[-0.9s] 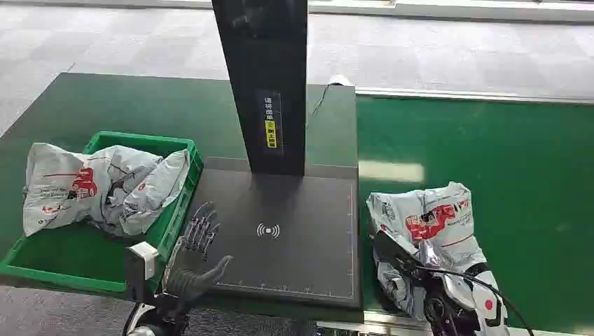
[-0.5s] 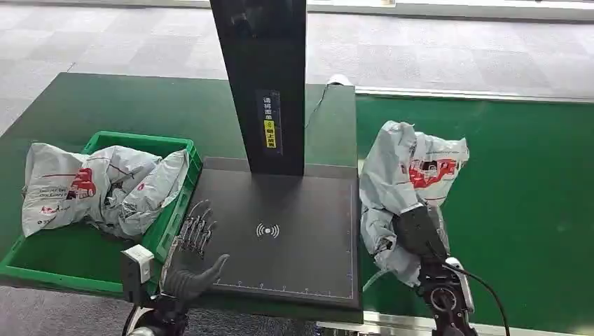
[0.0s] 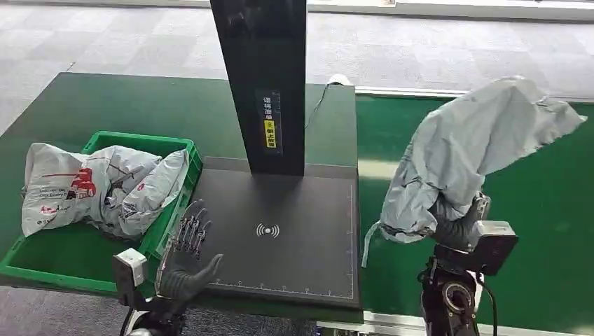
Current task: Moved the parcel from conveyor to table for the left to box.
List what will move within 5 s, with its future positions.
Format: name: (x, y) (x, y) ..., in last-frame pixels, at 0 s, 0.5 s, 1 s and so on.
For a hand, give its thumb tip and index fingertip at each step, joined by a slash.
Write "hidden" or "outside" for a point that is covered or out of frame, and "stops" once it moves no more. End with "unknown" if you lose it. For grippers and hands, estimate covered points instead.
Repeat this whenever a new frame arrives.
grey plastic parcel with red print: (467, 154) (350, 178) (278, 234) (272, 239) (268, 244) (268, 244) (268, 245) (269, 247) (271, 251) (265, 243) (254, 238)
left robot hand: (222, 255)/(210, 222) (200, 238)/(172, 199) (189, 236)/(156, 195) (152, 226)/(121, 200) (170, 231)/(139, 198) (200, 244)/(167, 197) (238, 258)/(202, 214) (248, 254)/(236, 222) (243, 245)/(229, 229) (230, 236)/(209, 226) (219, 231)/(200, 219)
right robot hand: (434, 201)/(467, 182) (352, 225)/(372, 193) (291, 259)/(297, 228) (283, 275)/(286, 234) (285, 279)/(271, 213) (295, 256)/(296, 183) (307, 240)/(320, 165) (314, 240)/(332, 165) (319, 240)/(338, 165) stops

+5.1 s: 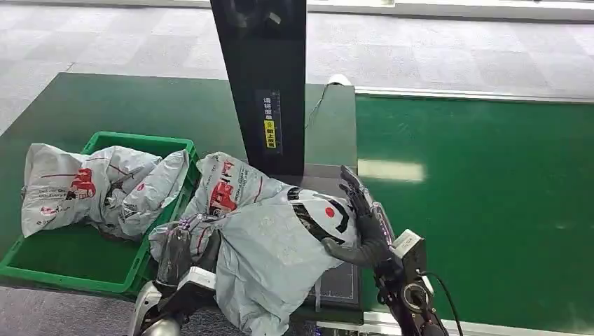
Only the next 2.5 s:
grey plastic parcel with red print: (251, 238) (188, 195) (68, 171) (78, 182) (107, 180) (120, 175)
left robot hand: (217, 231)/(200, 217) (142, 218)/(130, 204) (22, 206)/(5, 197) (47, 205)/(30, 193) (94, 199)/(77, 188) (109, 194)/(94, 185)

